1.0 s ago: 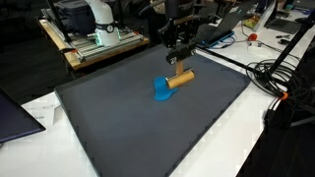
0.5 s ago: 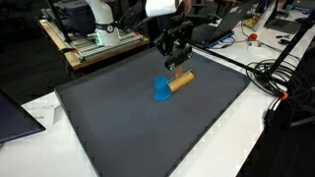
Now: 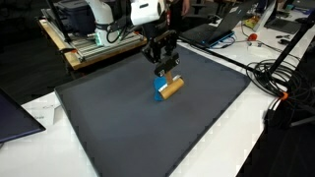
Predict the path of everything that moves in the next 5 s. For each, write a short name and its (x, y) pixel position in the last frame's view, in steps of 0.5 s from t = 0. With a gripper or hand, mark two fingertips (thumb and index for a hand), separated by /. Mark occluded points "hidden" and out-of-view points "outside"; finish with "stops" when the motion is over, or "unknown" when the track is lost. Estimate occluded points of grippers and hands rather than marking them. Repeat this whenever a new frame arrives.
wooden hand roller: (170, 85) (173, 82) (179, 68) (175, 70) (171, 73) (169, 76) (170, 76) (174, 77) (173, 83) (175, 85) (176, 85)
gripper: (161, 69)/(170, 62) (163, 62)/(169, 56) (167, 49)/(171, 44) (160, 51)/(163, 46) (155, 59)/(158, 54) (155, 61)/(158, 55) (155, 62)/(158, 56) (156, 64)/(159, 58) (154, 74)/(156, 67) (156, 78)/(157, 71) (157, 79)/(158, 72)

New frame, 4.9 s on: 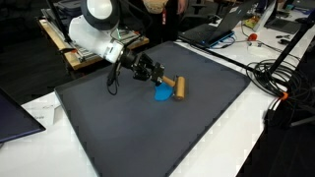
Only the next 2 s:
wooden hand roller: (176, 86) (177, 80) (176, 70) (172, 59) (167, 57)
human hand: (178, 10)/(178, 14) (178, 11)/(178, 15) (180, 12)/(180, 16) (184, 13)/(184, 18) (187, 14)/(188, 18)
gripper: (157, 79)/(158, 72) (156, 76)/(158, 69) (158, 60)/(160, 53) (160, 40)/(162, 34) (145, 42)/(150, 36)

